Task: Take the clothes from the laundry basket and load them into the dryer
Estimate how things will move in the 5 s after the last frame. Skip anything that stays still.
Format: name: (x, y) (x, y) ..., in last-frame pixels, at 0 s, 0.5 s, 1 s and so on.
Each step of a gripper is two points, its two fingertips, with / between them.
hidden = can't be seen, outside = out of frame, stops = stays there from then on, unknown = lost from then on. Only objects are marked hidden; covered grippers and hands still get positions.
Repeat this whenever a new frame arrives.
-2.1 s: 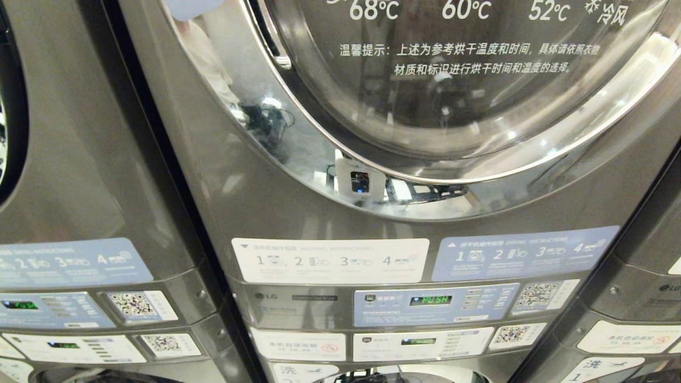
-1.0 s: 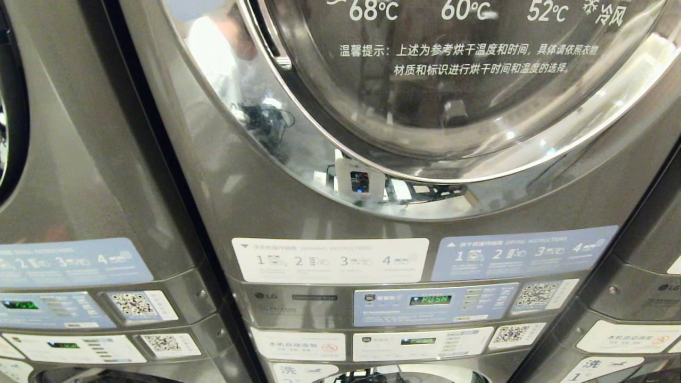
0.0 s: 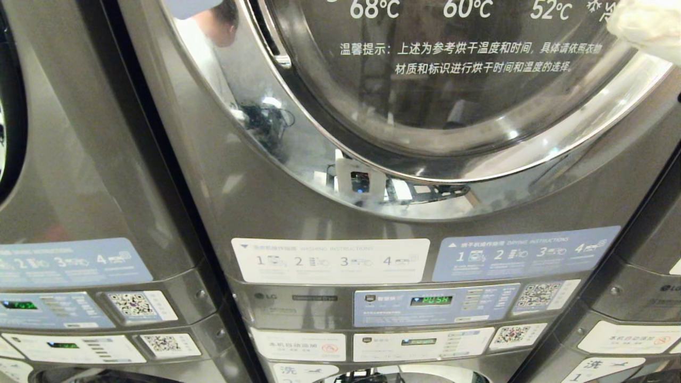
round chrome and glass dryer door: (436, 69) (436, 69) (436, 69) (436, 69) (436, 69) (436, 69) (436, 69) (431, 72) (413, 77) (397, 83) (388, 86)
right gripper: (609, 28)/(623, 9) (472, 15)/(491, 5) (335, 3)/(360, 1) (254, 0)/(286, 0) (216, 0)/(269, 0) (174, 0)/(257, 0) (128, 0)/(245, 0) (83, 0)/(236, 0) (36, 20)/(202, 18) (2, 2)/(182, 2) (0, 0)/(186, 0)

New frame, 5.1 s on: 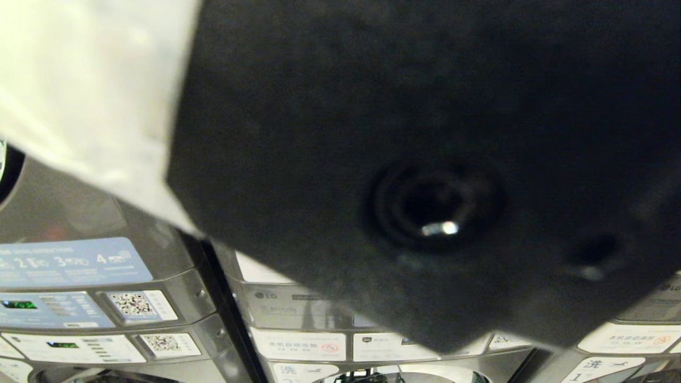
round chrome and glass dryer door: (387, 86) (387, 86) (387, 86) (383, 88) (371, 92) (364, 96) stops
right gripper: (0, 0)/(186, 0) (0, 0)/(192, 0) (0, 0)/(202, 0) (0, 20)/(230, 2) (0, 81)/(250, 10) (201, 136)/(327, 23) (436, 203)/(449, 93) (584, 255)/(573, 203) outside outside outside

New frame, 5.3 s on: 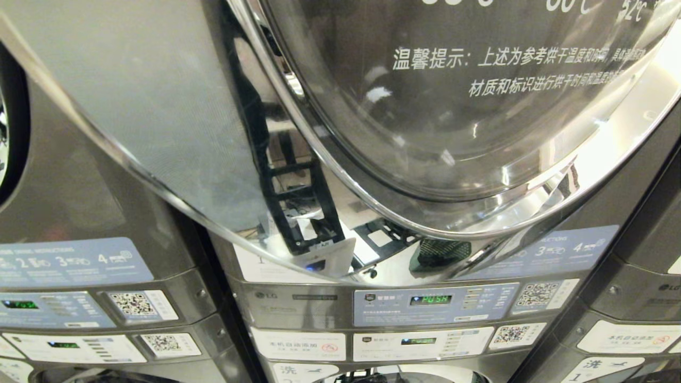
round chrome and glass dryer door: (366, 96) (372, 93) (391, 86) (410, 80) stops

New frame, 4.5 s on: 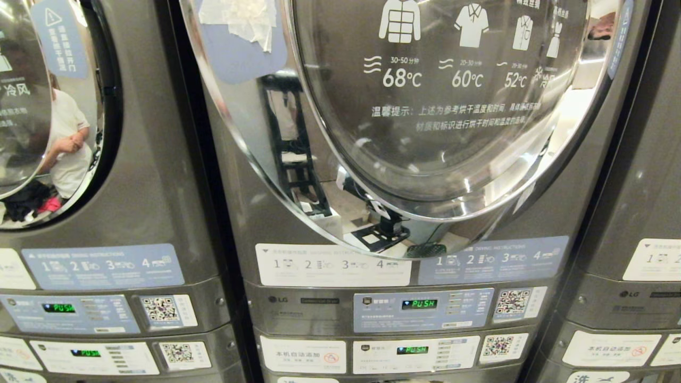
round chrome and glass dryer door: (415, 78) (415, 78) (415, 78) (412, 78) (383, 77) (297, 76) (231, 74) (211, 74) (191, 73) (180, 72) (179, 71)

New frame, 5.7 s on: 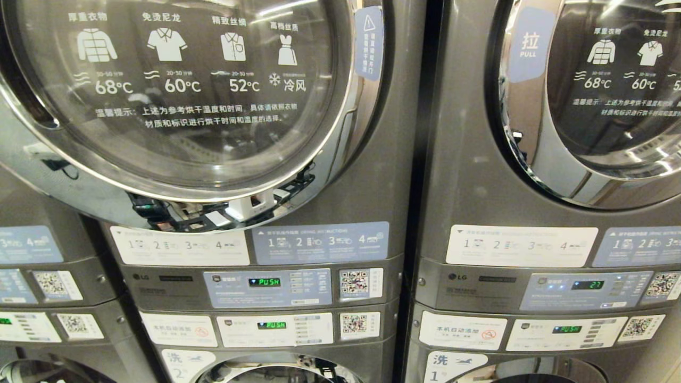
round chrome and glass dryer door: (177, 70) (177, 70) (177, 70) (177, 70) (177, 70) (176, 71) (173, 76) (168, 92) (163, 110) (162, 132) (170, 155)

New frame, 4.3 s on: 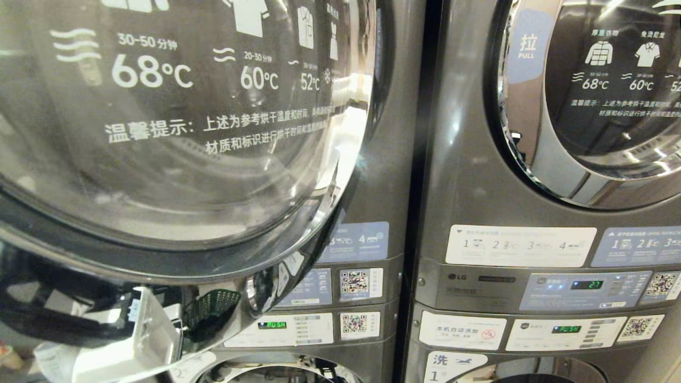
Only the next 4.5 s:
round chrome and glass dryer door: (160, 122) (166, 150) (179, 165) (186, 170) (185, 170) (185, 170) (190, 168) (213, 156) (261, 129) (293, 112)

